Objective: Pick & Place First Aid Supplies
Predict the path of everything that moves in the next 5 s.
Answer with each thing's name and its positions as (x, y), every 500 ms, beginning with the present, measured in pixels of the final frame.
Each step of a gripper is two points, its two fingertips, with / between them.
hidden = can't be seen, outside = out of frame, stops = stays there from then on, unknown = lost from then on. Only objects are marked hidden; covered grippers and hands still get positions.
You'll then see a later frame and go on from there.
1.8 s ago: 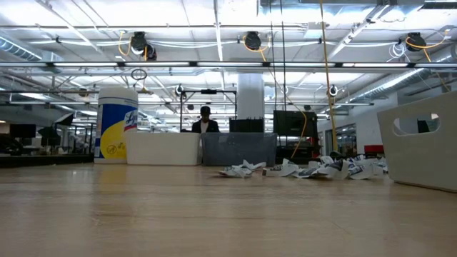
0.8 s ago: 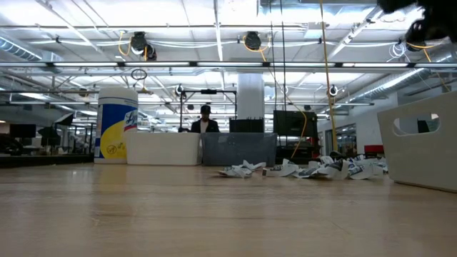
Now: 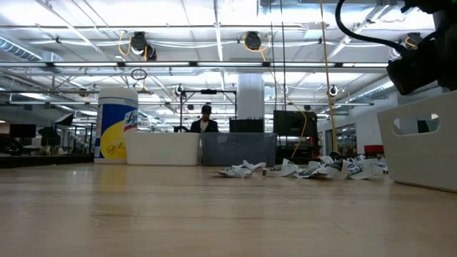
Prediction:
robot's left gripper: outside outside outside outside outside outside outside outside (2, 183)/outside outside (41, 36)/(41, 36)

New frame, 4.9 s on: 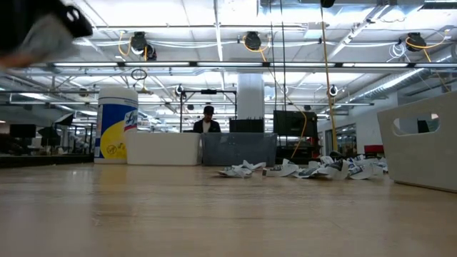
white and orange first aid packet: (39, 44) hidden hidden hidden hidden hidden (211, 173) stops
robot's left gripper: (20, 68)/(19, 67) outside outside outside outside outside outside outside (175, 19)/(172, 15) (196, 52)/(187, 41) (215, 110)/(205, 106)

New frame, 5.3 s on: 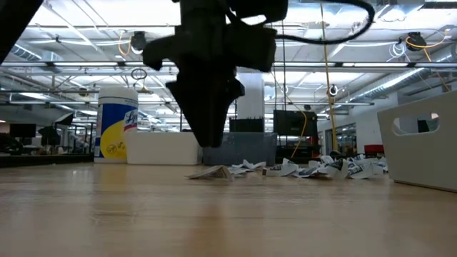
white and orange first aid packet: (211, 173) (211, 173) (204, 171) (208, 97) hidden hidden hidden hidden hidden hidden hidden
robot's left gripper: (215, 145)/(205, 145) (224, 169)/(215, 171) (225, 175)/(223, 175) (225, 114)/(225, 114) outside outside outside outside outside outside outside

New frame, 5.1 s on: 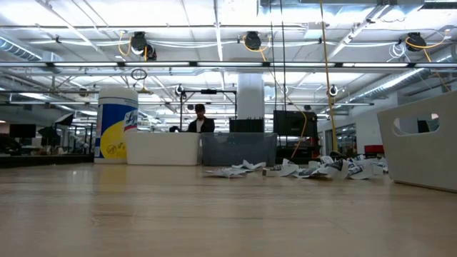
robot's right gripper: outside outside outside outside outside outside outside (417, 20)/(397, 53) outside outside outside

